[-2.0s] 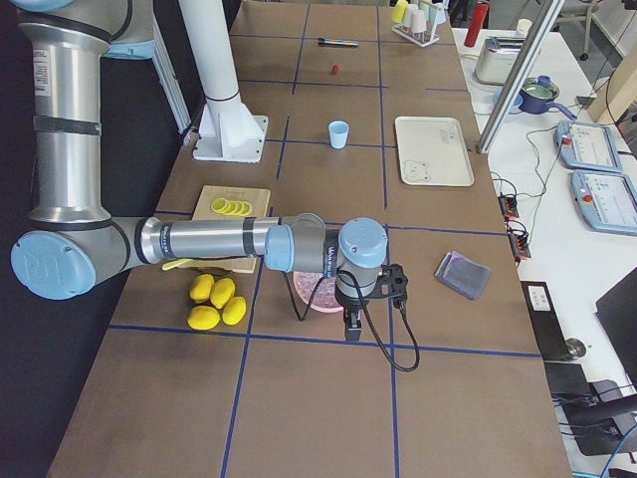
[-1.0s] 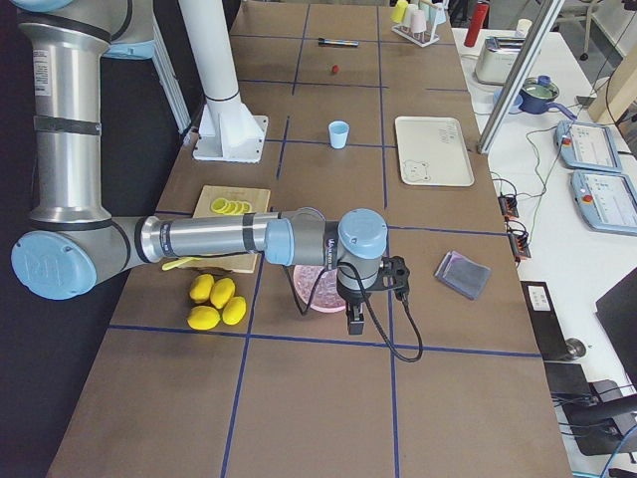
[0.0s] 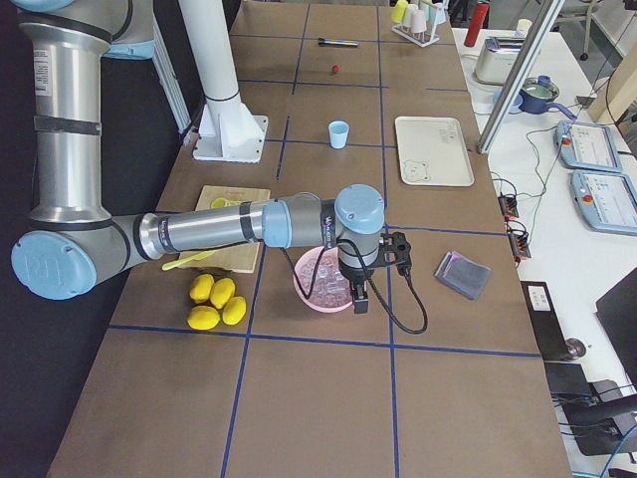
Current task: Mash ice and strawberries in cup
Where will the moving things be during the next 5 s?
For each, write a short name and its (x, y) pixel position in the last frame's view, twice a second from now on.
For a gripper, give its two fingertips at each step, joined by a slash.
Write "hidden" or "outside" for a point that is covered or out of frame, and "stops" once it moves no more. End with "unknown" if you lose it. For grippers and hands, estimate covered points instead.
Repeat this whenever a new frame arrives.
robot's right gripper: (353, 272)/(358, 307) (349, 242)/(351, 274) (332, 232)/(330, 260) (318, 238)/(313, 267) (320, 240)/(315, 267) (324, 246)/(319, 271) (326, 246)/(324, 270) (323, 254)/(323, 277) (322, 259)/(321, 279) (320, 263)/(319, 282) (320, 264)/(319, 282)

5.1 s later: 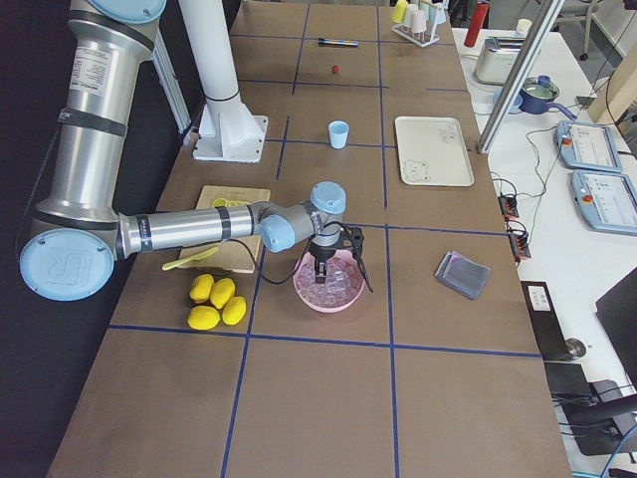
clear ice cube: (320, 280) (321, 277) (321, 275) (323, 268) (329, 241) (342, 192) (349, 155) (344, 137) (340, 120) hidden hidden
robot's right gripper: (320, 265)/(319, 282) (320, 266)/(319, 283) (320, 267)/(319, 281) (320, 265)/(320, 272) (328, 240)/(328, 247) (350, 189)/(350, 195) (345, 138)/(345, 143) (342, 114)/(342, 118) (338, 115)/(338, 118) stops

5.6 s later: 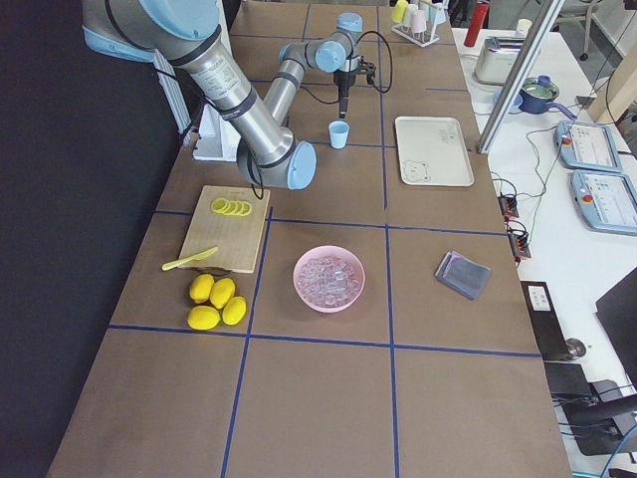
robot's right gripper: (341, 103)/(342, 118) (350, 113)/(350, 131) (351, 144)/(354, 163) (346, 187)/(353, 209) (338, 214)/(346, 239) (337, 235)/(346, 261) (335, 259)/(343, 284) (330, 264)/(336, 283) (327, 273)/(332, 290) (327, 278)/(332, 294) (327, 281)/(332, 296)

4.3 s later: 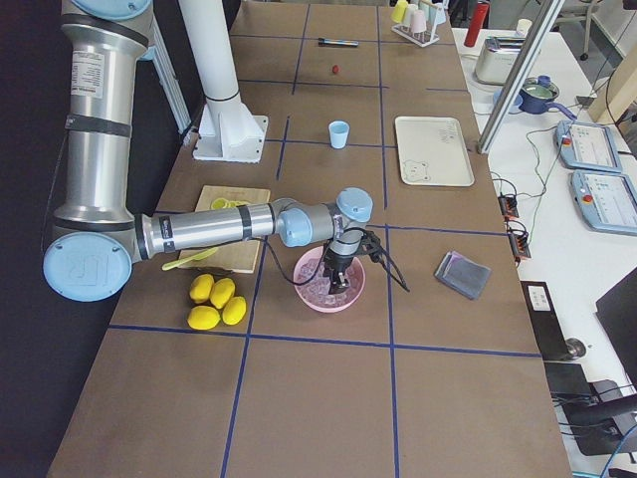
clear ice cube: (338, 294) (338, 294) (338, 293) (338, 281) (337, 270) (336, 258) (341, 216) (347, 172) (351, 134) (346, 129) (341, 124)
robot's right gripper: (326, 276)/(332, 293) (327, 280)/(332, 296) (327, 281)/(332, 296) (328, 283)/(331, 293) (329, 276)/(331, 282) (328, 254)/(330, 261) (352, 207)/(354, 212) (356, 157)/(357, 162) (348, 128)/(348, 133) (340, 117)/(340, 120) (339, 118)/(339, 121)

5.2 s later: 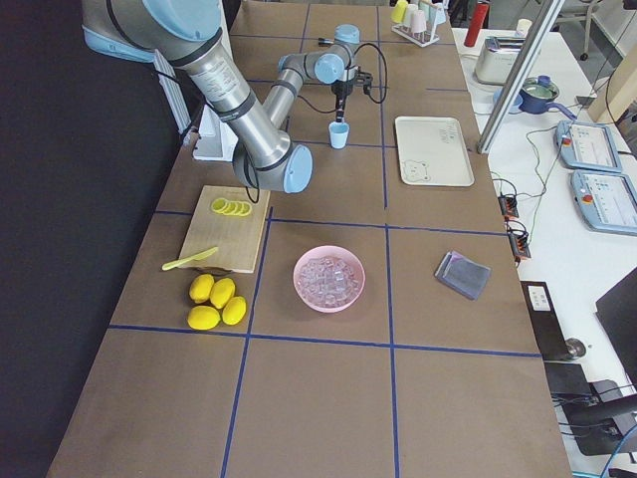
robot's right gripper: (339, 119)/(339, 122) (339, 118)/(338, 123) (339, 112)/(339, 125) (346, 107)/(345, 122) (342, 124)/(343, 142) (339, 162)/(343, 184) (341, 221)/(347, 248) (345, 243)/(348, 270) (338, 253)/(341, 278) (335, 260)/(337, 282) (337, 263)/(339, 282)

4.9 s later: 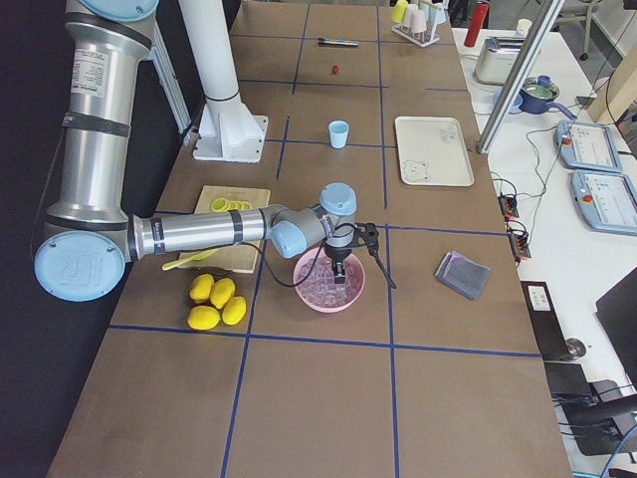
clear ice cube: (340, 283) (340, 283) (340, 283) (340, 281) (340, 278) (346, 245) (348, 211) (343, 174) (338, 138) (337, 121) (339, 120)
robot's right gripper: (337, 263)/(338, 282) (337, 265)/(339, 283) (337, 266)/(339, 284) (337, 270)/(337, 282) (338, 271)/(339, 277) (339, 247)/(340, 254) (351, 201)/(352, 206) (341, 151)/(341, 155) (335, 122)/(335, 126) (337, 118)/(337, 121) (339, 117)/(339, 120)

